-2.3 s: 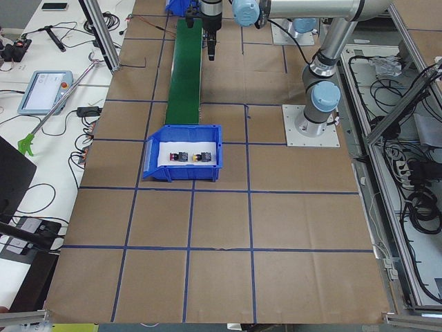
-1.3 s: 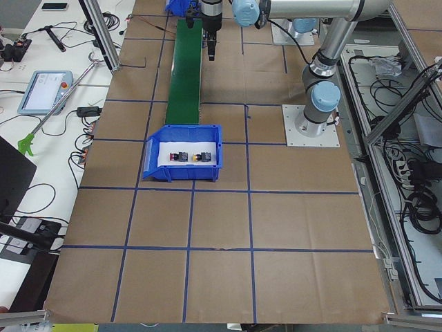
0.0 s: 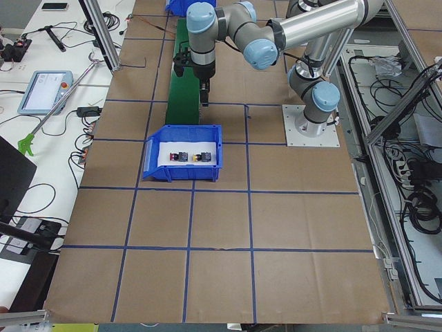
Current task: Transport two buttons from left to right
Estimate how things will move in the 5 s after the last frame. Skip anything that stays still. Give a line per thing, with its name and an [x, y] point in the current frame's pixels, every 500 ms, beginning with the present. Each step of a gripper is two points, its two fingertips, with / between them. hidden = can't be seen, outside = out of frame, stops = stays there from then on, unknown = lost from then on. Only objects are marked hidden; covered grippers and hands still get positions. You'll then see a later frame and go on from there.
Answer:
yellow push button: [202, 157] [202, 157] [202, 157] [202, 157] [202, 157] [202, 157] [201, 155] [199, 152] [197, 148] [188, 133] [182, 112]
robot's left gripper: [205, 105]/[206, 88] [212, 132]/[213, 113] [208, 145]/[209, 125] [199, 150]/[200, 131] [198, 160]/[199, 143] [198, 166]/[199, 149] [199, 164]/[200, 150] [199, 161]/[199, 154] [193, 154]/[194, 148] [186, 140]/[187, 133] [174, 109]/[175, 103]

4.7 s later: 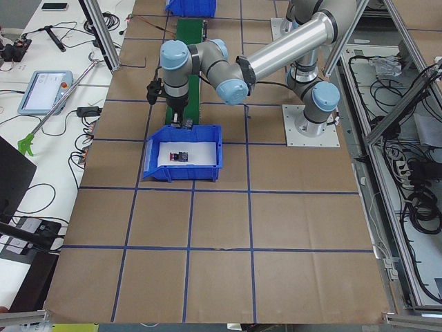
yellow push button: [183, 124] [181, 103] [180, 89] [182, 94] [183, 96] [183, 95] [183, 92] [184, 88] [184, 86] hidden hidden
robot's left gripper: [179, 128]/[180, 122] [175, 97]/[175, 92] [176, 94]/[176, 89] [179, 98]/[179, 93] [181, 100]/[181, 95] [176, 97]/[176, 84] [172, 79]/[171, 64] [164, 84]/[166, 69] [161, 118]/[164, 101] [164, 141]/[167, 122] [163, 149]/[166, 131]

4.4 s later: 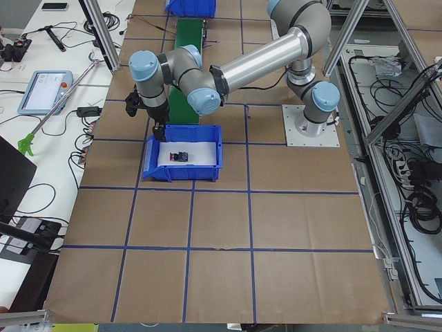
red push button: [179, 157] [179, 157] [179, 157] [179, 157] [179, 157] [178, 155] [176, 152] [175, 139] [174, 122] [176, 106] [177, 90]
robot's left gripper: [164, 140]/[167, 121] [163, 148]/[167, 130] [166, 155]/[169, 138] [172, 161]/[174, 144] [175, 165]/[178, 148] [175, 162]/[176, 152] [172, 158]/[173, 152] [171, 146]/[172, 139] [167, 125]/[168, 119] [167, 98]/[168, 92] [174, 88]/[174, 83]

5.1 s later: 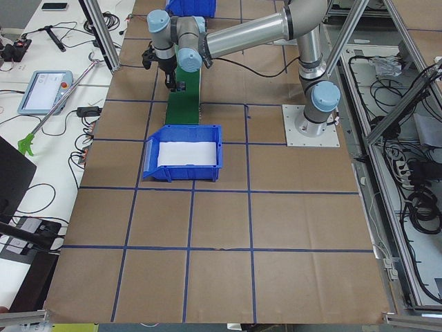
red push button: [178, 86] [179, 92] [181, 98] [182, 103] [183, 99] [183, 96] [183, 92] [184, 89] [184, 86] [184, 82] [184, 79]
robot's left gripper: [174, 92]/[174, 87] [176, 102]/[177, 97] [179, 105]/[179, 99] [180, 106]/[180, 99] [175, 103]/[176, 89] [186, 84]/[187, 69] [204, 70]/[204, 56] [206, 63]/[206, 49] stops
robot's right gripper: outside outside outside outside [198, 5]/outside [185, 17]/[186, 9] [182, 28]/[183, 19] [185, 33]/[187, 25] [188, 38]/[190, 31] [189, 31]/[190, 27] [189, 8]/[190, 4]

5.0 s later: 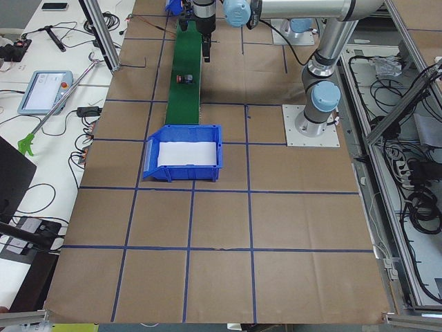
red push button: [184, 79] [185, 76] [185, 73] [185, 70] [185, 67] [185, 64] [186, 61] [186, 58] [186, 55] [187, 53] [187, 50]
robot's right gripper: [189, 8]/[190, 4] outside outside outside [203, 4]/[204, 0] [203, 4]/outside outside outside outside [190, 1]/outside [191, 7]/outside

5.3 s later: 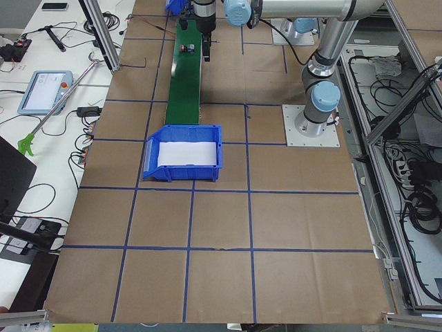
red push button: [187, 48] [187, 46] [188, 43] [188, 40] [188, 38] [188, 35] [188, 31] hidden hidden hidden hidden
robot's right gripper: [191, 9]/outside [190, 18]/[192, 9] [187, 23]/[189, 15] [185, 30]/[188, 23] [186, 35]/[188, 27] [188, 39]/[190, 31] [192, 38]/[193, 34] [189, 16]/[190, 12] outside outside outside

